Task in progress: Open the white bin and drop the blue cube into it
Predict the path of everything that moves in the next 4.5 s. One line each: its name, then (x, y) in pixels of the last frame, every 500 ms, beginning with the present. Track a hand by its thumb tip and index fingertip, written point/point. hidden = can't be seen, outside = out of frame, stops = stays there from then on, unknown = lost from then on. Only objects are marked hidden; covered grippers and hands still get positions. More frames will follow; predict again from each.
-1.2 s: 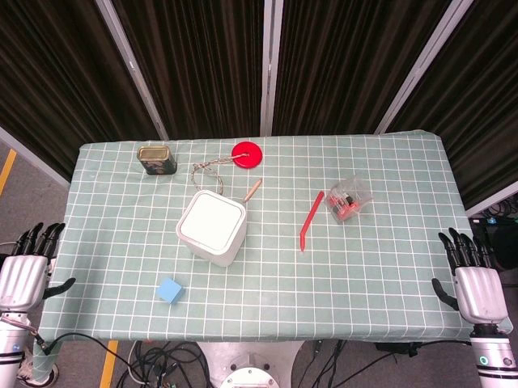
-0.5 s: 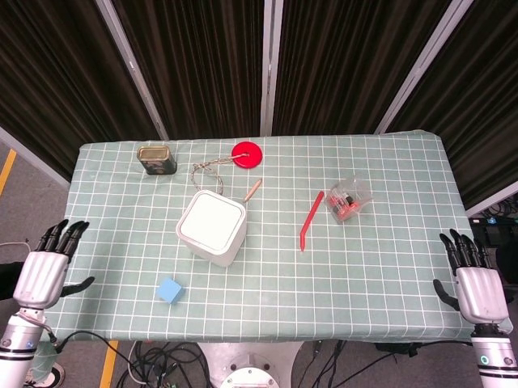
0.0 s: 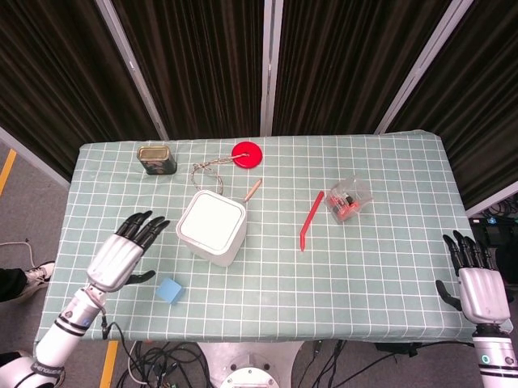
blue cube: (170, 291) (170, 291) (170, 291) (170, 291) (170, 291) (170, 292) (171, 294) (133, 260) (169, 230) (201, 227)
left robot hand: (154, 272)/(169, 221) (178, 279)/(201, 233) (173, 279)/(194, 232) (151, 289)/(166, 241) (154, 314)/(174, 274) (166, 316)/(186, 282) (168, 306)/(180, 283) (132, 275)/(139, 248) (167, 244)/(177, 217) (194, 241)/(210, 199)

